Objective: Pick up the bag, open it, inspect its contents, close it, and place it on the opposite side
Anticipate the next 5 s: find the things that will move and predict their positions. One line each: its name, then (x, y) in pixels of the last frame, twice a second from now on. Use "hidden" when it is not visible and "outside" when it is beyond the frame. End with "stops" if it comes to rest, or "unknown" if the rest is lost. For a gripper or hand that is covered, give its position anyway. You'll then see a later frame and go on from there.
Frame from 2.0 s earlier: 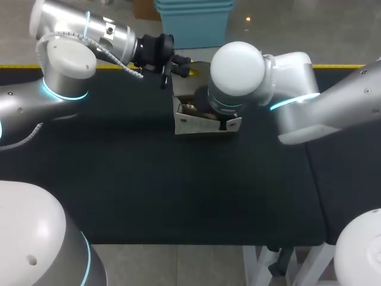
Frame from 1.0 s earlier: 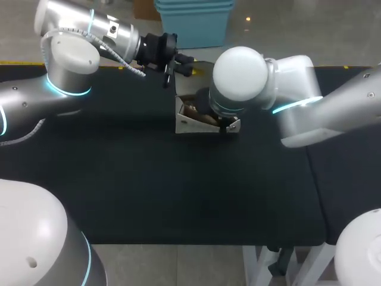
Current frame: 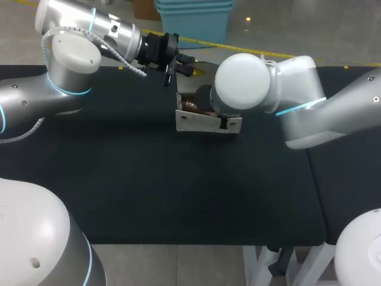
white handbag: (209, 102) (207, 103) (205, 108) (203, 110) (202, 114) (203, 115) (203, 117) (203, 117) (203, 118) stops
robot's left gripper: (199, 69) (199, 67) (197, 74) (197, 79) (197, 87) (198, 91) (199, 92) (201, 92) (200, 93) (198, 97) (196, 104)
robot's right gripper: (224, 103) (223, 94) (226, 107) (227, 115) (222, 126) (221, 137) (221, 134) stops

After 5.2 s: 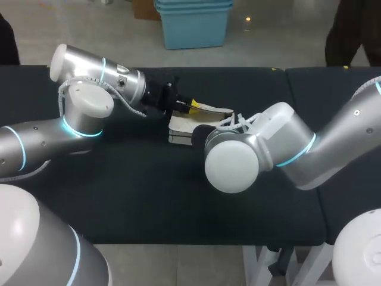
robot's left gripper: (195, 107) (191, 100) (190, 97) (191, 107) (191, 109) (190, 115) (192, 116) (192, 108) (195, 111) (195, 110) (191, 107)

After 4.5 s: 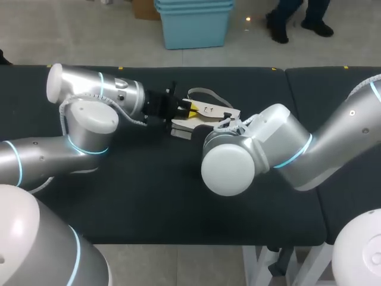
robot's left gripper: (195, 110) (191, 107) (185, 99) (184, 95) (179, 91) (184, 79) (176, 80) (170, 89) (162, 90) (160, 91) (161, 97)
robot's right gripper: (221, 133) (221, 132) (223, 131) (230, 119) (233, 114) (239, 107) (247, 99) (250, 102) (255, 104) (251, 107) (245, 114)

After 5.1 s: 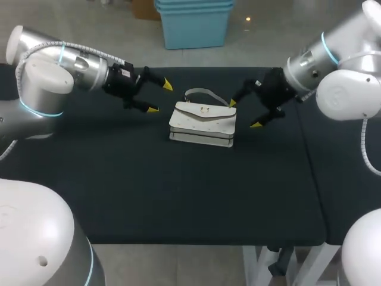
robot's left gripper: (161, 97) (171, 100) (176, 103) (179, 107) (179, 109) (178, 109) (178, 108) (171, 101) (159, 98) (158, 101) (152, 105)
robot's right gripper: (245, 115) (239, 115) (235, 117) (233, 119) (232, 120) (232, 120) (233, 119) (239, 119) (235, 124) (232, 127) (234, 123)

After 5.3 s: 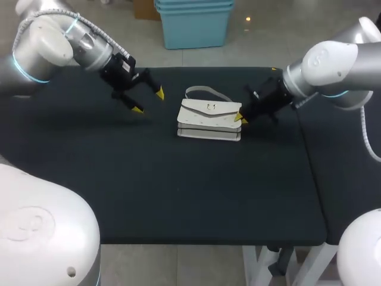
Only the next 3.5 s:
white handbag: (210, 118) (232, 107) (254, 96) (271, 90) (285, 85) (297, 82) (310, 79) (310, 79)
robot's left gripper: (150, 101) (147, 102) (126, 86) (124, 82) (125, 82) (119, 77) (115, 76) (114, 76)
robot's right gripper: (239, 121) (244, 117) (281, 95) (307, 91) (307, 90) (333, 83) (339, 80) (339, 79)

